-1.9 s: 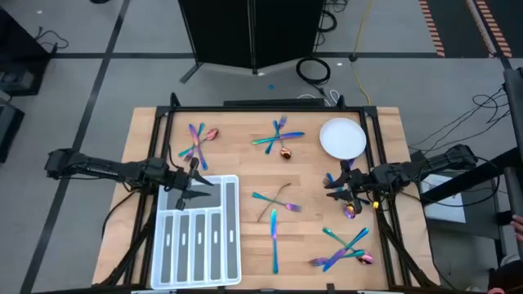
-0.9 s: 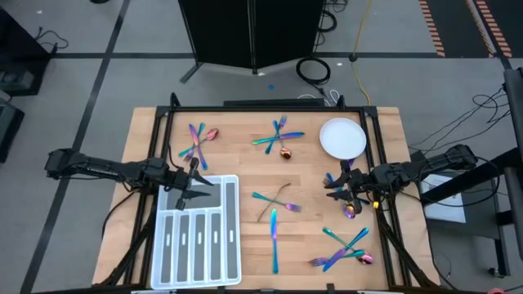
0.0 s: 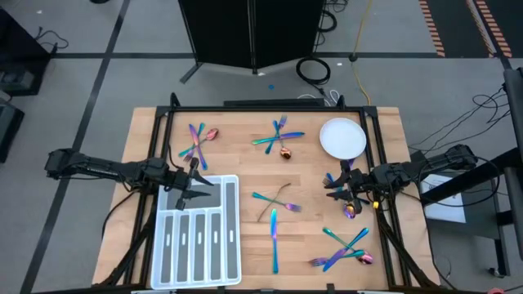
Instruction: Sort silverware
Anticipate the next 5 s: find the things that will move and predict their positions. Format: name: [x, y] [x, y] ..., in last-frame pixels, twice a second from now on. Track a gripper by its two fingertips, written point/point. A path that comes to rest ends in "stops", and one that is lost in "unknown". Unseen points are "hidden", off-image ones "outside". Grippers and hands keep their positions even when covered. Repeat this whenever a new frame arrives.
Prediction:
robot's left gripper: [214, 187]/[211, 195] [214, 187]/[211, 195] [214, 187]/[211, 195] [214, 185]/[211, 194] [198, 167]/[193, 175] [182, 160]/[172, 164] [210, 164]/[205, 169] [228, 148]/[229, 152] [209, 129]/[215, 131] [206, 136]/[212, 138] [209, 133]/[215, 135]
robot's right gripper: [326, 195]/[324, 189] [326, 195]/[324, 189] [326, 190]/[324, 185] [324, 160]/[324, 155] [299, 169]/[301, 164] [280, 172]/[282, 167] [274, 165]/[276, 160] [276, 143]/[277, 138] [273, 139]/[275, 134] [269, 127]/[271, 123] [272, 135]/[273, 130]

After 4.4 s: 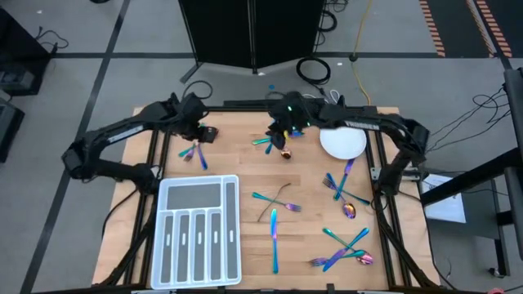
iridescent knife: [279, 138] [279, 138] [279, 138] [279, 138] [282, 139] [281, 140] [281, 140] [281, 141] [279, 140] [279, 130] [282, 125]
robot's left gripper: [203, 137]/[210, 139] [209, 133]/[215, 136] [209, 132]/[215, 135] [211, 129]/[217, 132] [213, 127]/[219, 130] [213, 127]/[219, 130] [213, 127]/[219, 130] [213, 127]/[219, 130] [213, 127]/[219, 130] [213, 127]/[219, 130] [217, 130]/[221, 133]
robot's right gripper: [266, 130]/[269, 126] [274, 134]/[274, 129] [275, 139]/[275, 134] [279, 141]/[279, 136] [282, 142]/[282, 137] [276, 139]/[276, 135] [279, 143]/[278, 138] [279, 145]/[279, 141] [278, 142]/[278, 142] [275, 133]/[275, 133] [281, 122]/[281, 122]

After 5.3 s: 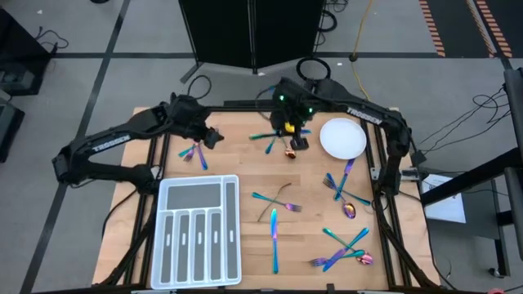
iridescent knife: [280, 134] [256, 169] [232, 205] [208, 240] [214, 245] stops
robot's left gripper: [219, 136]/[224, 139] [206, 154]/[211, 156] [184, 158]/[188, 161] [182, 162]/[185, 166] [188, 163]/[191, 167] [189, 161]/[193, 165] [190, 162]/[193, 165] [191, 162]/[194, 165] [194, 162]/[196, 167] [198, 168]/[199, 174] [214, 176]/[214, 183]
robot's right gripper: [278, 137]/[278, 137] [261, 178]/[261, 178] [228, 221]/[227, 221] [206, 238]/[206, 238] [211, 241]/[210, 241] [213, 247]/[212, 247] [214, 248]/[210, 247] [210, 243]/[205, 240] [230, 219]/[229, 211] [280, 240]/[285, 234] [309, 241]/[313, 235]

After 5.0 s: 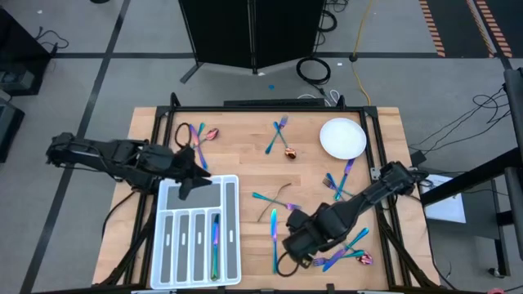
robot's left gripper: [214, 176]/[214, 183] [220, 192]/[220, 199] [232, 206]/[233, 215] [236, 215]/[238, 224] [233, 225]/[233, 235] [234, 218]/[235, 228] [245, 202]/[245, 212] stops
robot's right gripper: [309, 241]/[313, 235] [333, 201]/[336, 198] [349, 190]/[353, 189] [347, 182]/[350, 182] [337, 176]/[340, 177] [336, 179]/[339, 180] [340, 180]/[343, 181] [339, 183]/[342, 184] stops

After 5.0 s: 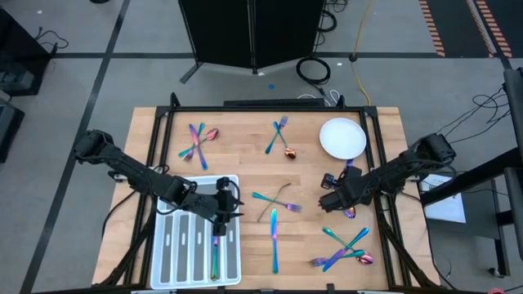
iridescent knife: [343, 180] [343, 180] [343, 180] [342, 180] [342, 180] [339, 180] [336, 180] [333, 180] [330, 179] [323, 178] [318, 179]
iridescent fork: [346, 192] [346, 192] [346, 192] [345, 192] [344, 192] [342, 192] [339, 191] [337, 191] [336, 190] [335, 189] [333, 185]
robot's right gripper: [343, 184]/[344, 184] [342, 181]/[344, 182] [338, 182]/[344, 184] [342, 185]/[346, 186] [341, 186]/[344, 187] [341, 187]/[341, 187] [331, 187]/[331, 187] [338, 177]/[338, 177] [339, 171]/[339, 171] [319, 171]/[319, 171] [305, 169]/[305, 169]

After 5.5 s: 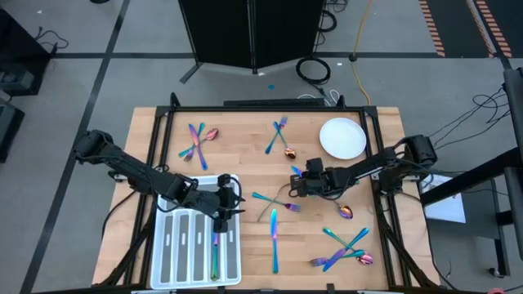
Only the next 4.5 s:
iridescent knife: [313, 180] [290, 177] [282, 176] [283, 176] [285, 176] [290, 177] [296, 179] stops
iridescent fork: [331, 181] [312, 175] [308, 175] [312, 179] [317, 184] [321, 188] [325, 192] stops
robot's left gripper: [246, 200]/[246, 210] [249, 177]/[249, 185] [250, 169]/[251, 177] [250, 172]/[251, 180] [250, 176]/[251, 184] [250, 174]/[251, 183] [260, 173]/[259, 182] [290, 176]/[287, 184] [298, 173]/[297, 181] [298, 169]/[296, 177]
robot's right gripper: [302, 173]/[302, 173] [276, 169]/[276, 169] [289, 162]/[289, 162] [300, 167]/[300, 167] [314, 181]/[314, 181] [321, 182]/[321, 182] [320, 194]/[320, 194] [318, 196]/[318, 196] [319, 194]/[319, 194] [317, 192]/[317, 192]

